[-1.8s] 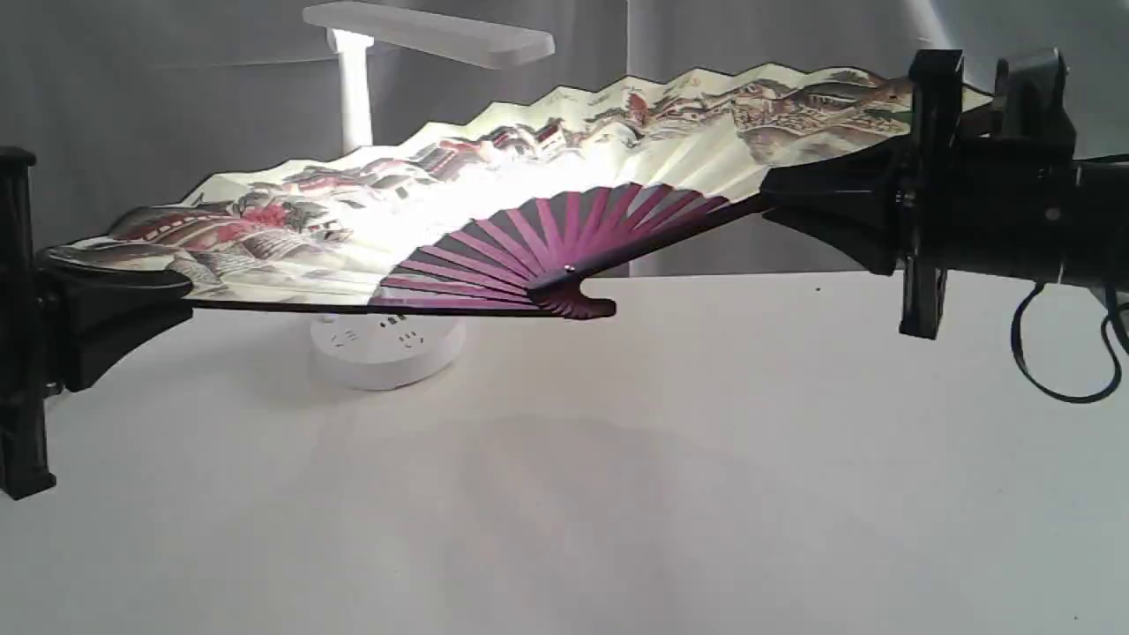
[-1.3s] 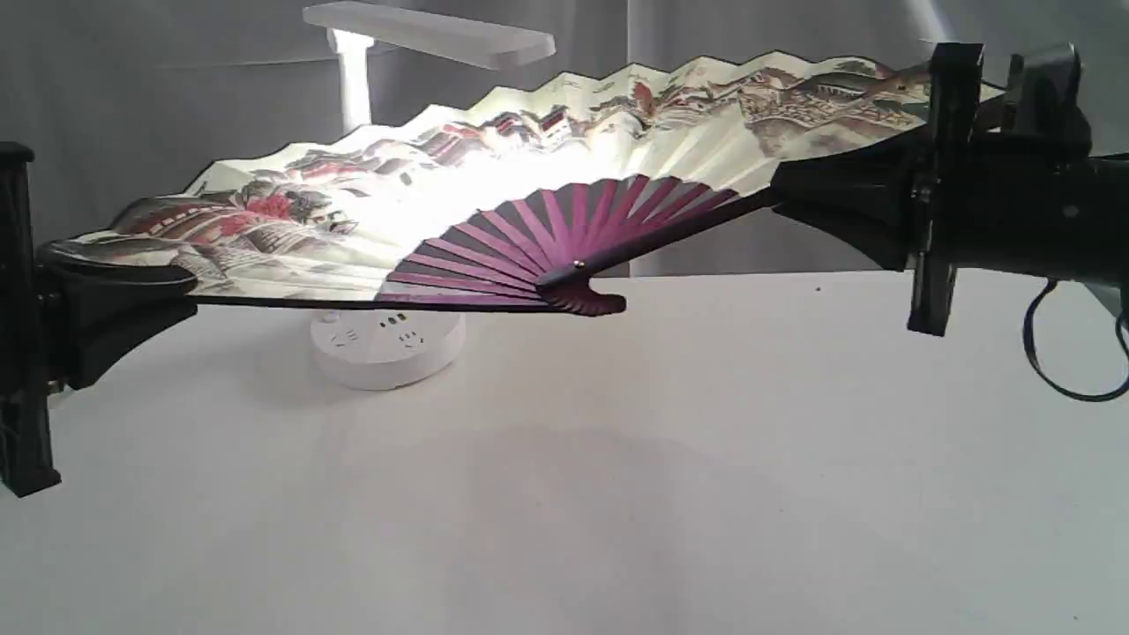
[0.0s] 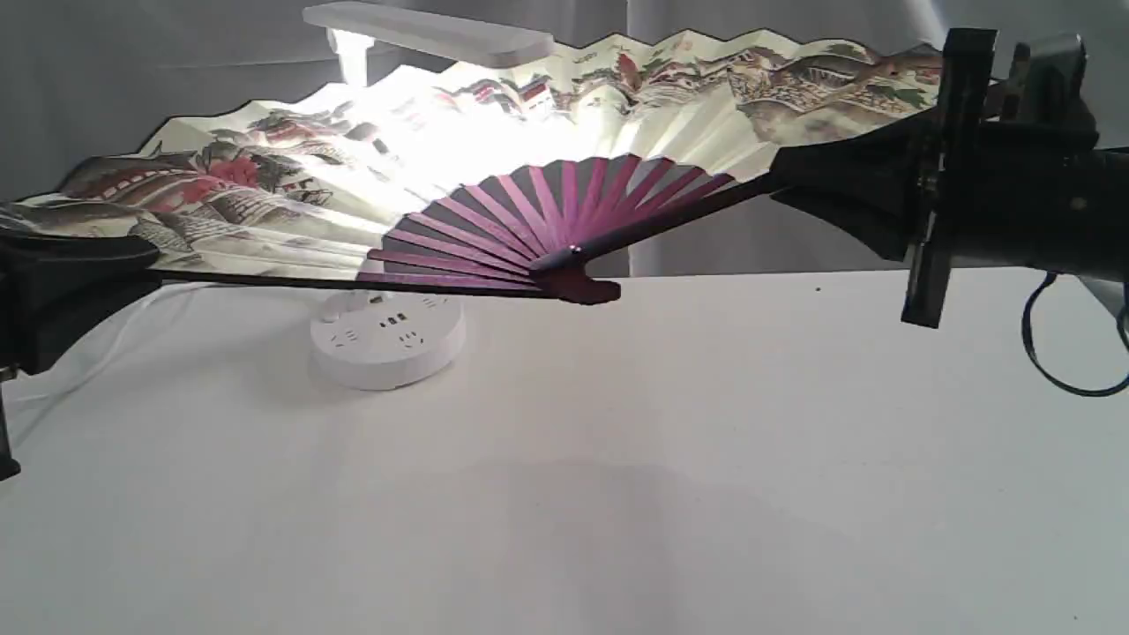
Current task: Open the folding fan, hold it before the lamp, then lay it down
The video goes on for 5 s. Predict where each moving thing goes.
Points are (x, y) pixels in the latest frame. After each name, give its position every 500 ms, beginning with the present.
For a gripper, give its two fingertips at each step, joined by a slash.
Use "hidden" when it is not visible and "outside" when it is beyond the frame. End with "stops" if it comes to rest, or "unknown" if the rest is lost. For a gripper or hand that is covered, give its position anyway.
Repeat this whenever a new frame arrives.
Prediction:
painted folding fan: (501, 169) (499, 175) (499, 175) (499, 175) (514, 199) (540, 240) (565, 280) (586, 322) (604, 376) (598, 404) (645, 418)
robot's left gripper: (151, 258)/(150, 253) (149, 261)/(148, 256) (149, 261)/(148, 256) (149, 261)/(148, 256) (149, 261)/(148, 256) (183, 298)/(183, 292) (246, 369)/(246, 364) (285, 424)/(285, 419) (318, 468)/(319, 461) (339, 495)/(341, 488) (398, 500)/(400, 491)
robot's right gripper: (774, 168)/(774, 178) (776, 169)/(776, 180) (776, 169)/(776, 180) (776, 170)/(776, 180) (776, 174)/(776, 184) (780, 216)/(781, 226) (797, 265)/(799, 275) (808, 299)/(811, 309) (820, 334)/(836, 362) (814, 329)/(852, 387) (837, 352)/(887, 410)

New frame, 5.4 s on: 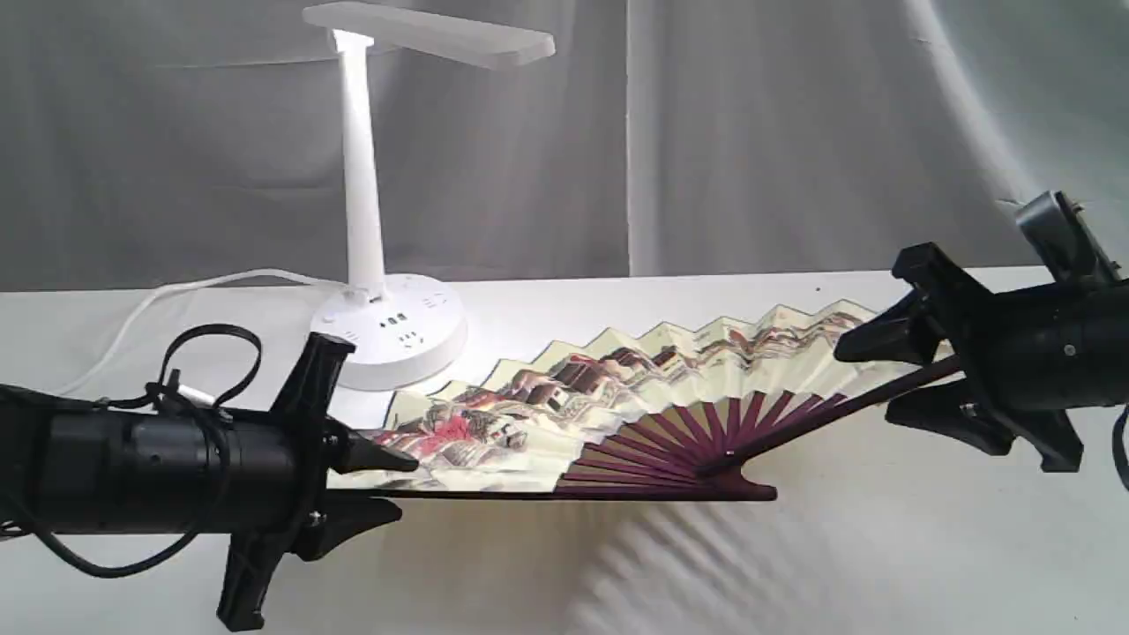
painted folding fan: (642, 411) (637, 435) (635, 444) stops
robot's left gripper: (395, 509)/(412, 457) (389, 515)/(417, 450) (371, 513)/(410, 462) (345, 506)/(374, 498) (143, 509)/(144, 509) (61, 535)/(61, 535) (59, 512)/(59, 512) (8, 497)/(8, 497) outside outside outside
robot's right gripper: (836, 350)/(884, 410) (856, 359)/(910, 416) (897, 401)/(964, 444) (893, 498)/(940, 513) (980, 563)/(981, 563) (1052, 528)/(1052, 528) (1082, 539)/(1082, 539) outside outside outside outside

